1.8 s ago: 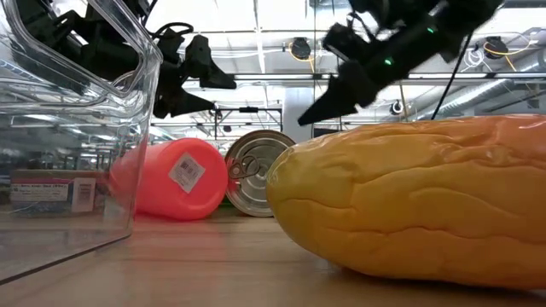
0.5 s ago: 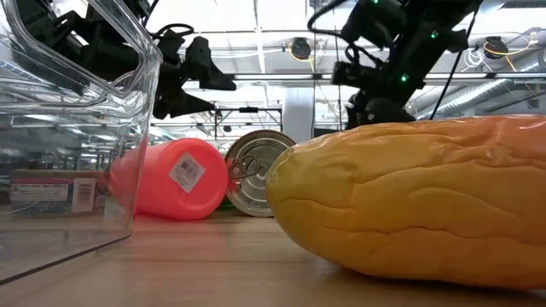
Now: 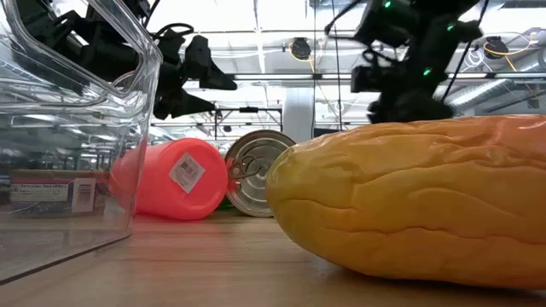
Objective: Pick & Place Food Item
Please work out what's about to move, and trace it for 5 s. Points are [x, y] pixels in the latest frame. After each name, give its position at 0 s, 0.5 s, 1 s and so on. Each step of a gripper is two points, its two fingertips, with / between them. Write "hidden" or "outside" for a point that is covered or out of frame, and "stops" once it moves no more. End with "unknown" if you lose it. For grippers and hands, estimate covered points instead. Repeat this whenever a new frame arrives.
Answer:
green apple: hidden hidden hidden hidden hidden [375, 99] [352, 71] [357, 59] [359, 49] [358, 51] [336, 39]
robot's left gripper: [217, 107]/[237, 86] [217, 108]/[237, 88] [217, 108]/[237, 87] [217, 108]/[237, 88] [217, 109]/[237, 89] [240, 97]/[254, 67] [282, 70]/[293, 39] [338, 63]/[356, 32] [353, 56]/[368, 18] [355, 53]/[365, 26] [342, 52]/[353, 27]
robot's right gripper: [390, 171]/[376, 164] [418, 126]/[394, 137] [414, 164]/[388, 167] [429, 188]/[406, 188] [428, 172]/[407, 175] [368, 75]/[359, 81] [351, 47]/[343, 56] [357, 31]/[343, 44] [360, 17]/[343, 33] [358, 18]/[343, 41] [381, 15]/[372, 36]

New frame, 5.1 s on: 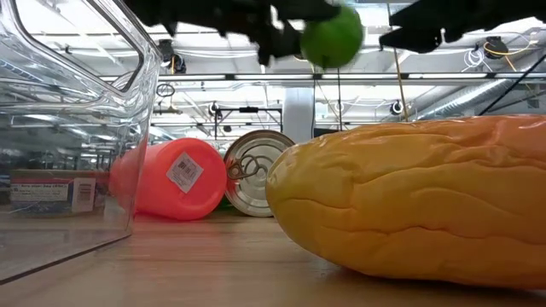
green apple: [331, 36] [249, 63] [220, 110] [218, 142] hidden hidden hidden hidden hidden hidden hidden
robot's left gripper: [327, 38]/[335, 12] [234, 60]/[245, 42] [214, 109]/[232, 98] [202, 121]/[228, 109] [201, 120]/[225, 108] [216, 99]/[236, 80] [223, 82]/[238, 61] [223, 84]/[239, 56] stops
robot's right gripper: [389, 20]/[379, 40] [408, 68]/[396, 82] [402, 86]/[395, 97] [400, 87]/[395, 98] [400, 87]/[395, 99] [400, 87]/[395, 99] [418, 80]/[387, 103] [443, 128]/[386, 139] [480, 197]/[411, 197] [473, 202]/[427, 203] [433, 110]/[432, 110]

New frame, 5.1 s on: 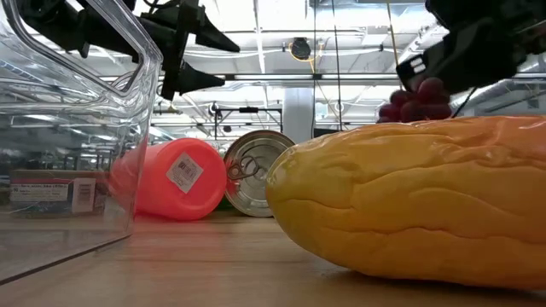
bunch of red grapes: [415, 119] [391, 100] [377, 88] [374, 82] [373, 79] [374, 76] [374, 78] [328, 89] [261, 103] [221, 117] [217, 125]
robot's left gripper: [227, 80]/[240, 49] [237, 67]/[247, 35] [281, 64]/[288, 34] [343, 72]/[358, 45] [376, 73]/[399, 43] [385, 67]/[394, 54] [388, 63]/[388, 63] [364, 58]/[364, 58] [250, 75]/[251, 75] [229, 109]/[232, 108] [217, 125]/[237, 114]
robot's right gripper: [421, 85]/[420, 85] [387, 55]/[387, 55] [381, 47]/[381, 47] [380, 39]/[380, 39] [379, 35]/[379, 35] [380, 34]/[380, 34] [382, 37]/[376, 42] [399, 42]/[390, 51] [406, 49]/[397, 57] stops

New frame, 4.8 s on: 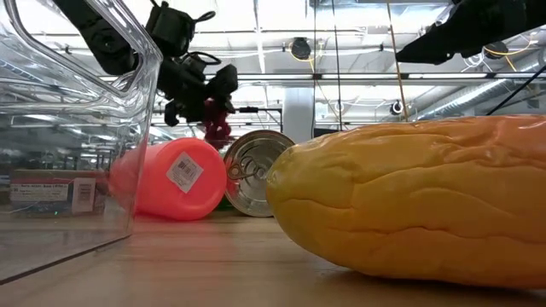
yellow-orange mango: [435, 200] [435, 200] [435, 200] [435, 200] [435, 200] [417, 196] [328, 173] [240, 150] [343, 181] [369, 193] [376, 138]
robot's left gripper: [223, 120]/[235, 113] [216, 123]/[240, 109] [238, 91]/[254, 67] [248, 80]/[258, 52] [245, 86]/[257, 59] [244, 86]/[257, 58] [249, 70]/[259, 38] stops
robot's right gripper: [405, 49]/[396, 57] [404, 52]/[395, 60] [404, 52]/[395, 60] [390, 51]/[382, 61] outside/[365, 35] outside outside/[424, 27] [439, 187]/[380, 199] [378, 27]/[349, 63] [392, 184]/[344, 175] [410, 207]/[365, 199]

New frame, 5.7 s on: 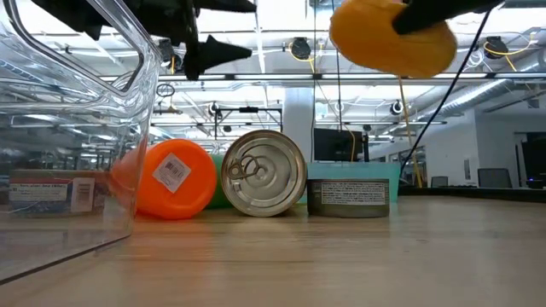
yellow-orange mango: [392, 36] [381, 25] [381, 23] [374, 23] [366, 24] [363, 24] [363, 24] [363, 24] [362, 23] [361, 22] [357, 24]
robot's left gripper: [253, 50]/[255, 7] [258, 21]/outside [321, 0]/outside [346, 12]/outside [343, 21]/outside [341, 23]/outside [345, 15]/outside [345, 15]/outside [344, 16]/outside [345, 12]/outside [342, 12]/outside
robot's right gripper: [395, 23]/[376, 36] [380, 5]/[370, 21] [380, 5]/[370, 21] [380, 5]/[370, 21] [360, 7]/[355, 24] [360, 7]/[354, 24] [360, 8]/[355, 25] [360, 9]/[355, 25] [360, 9]/[355, 25] [361, 6]/[356, 26] outside/[380, 1]

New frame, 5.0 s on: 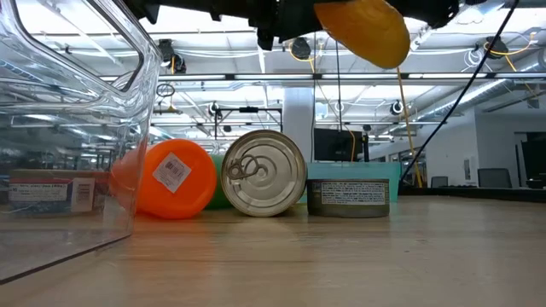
yellow-orange mango: [361, 21] [306, 59] [251, 97] [212, 127] [196, 146] hidden hidden hidden hidden hidden [189, 153]
orange plastic bottle: [164, 179] [164, 179] [164, 179] [164, 179] [164, 179] [164, 179] [163, 179] [163, 179] [162, 179] [157, 179] [149, 179]
pull-tab tin can: [264, 173] [264, 173] [264, 173] [264, 173] [264, 173] [264, 173] [263, 173] [261, 173] [259, 173] [255, 173] [248, 174]
robot's left gripper: [344, 11]/outside [306, 47]/[318, 31] [231, 88]/[245, 79] [202, 111]/[219, 108] [198, 114]/[221, 112] [201, 111]/[223, 108] [231, 73]/[250, 62] [238, 68]/[253, 56] stops
robot's right gripper: outside/[377, 1] outside outside outside outside outside [391, 14]/[372, 49] [317, 99]/[313, 115] [296, 145]/[297, 156] [285, 167]/[289, 173] [257, 169]/[267, 177]

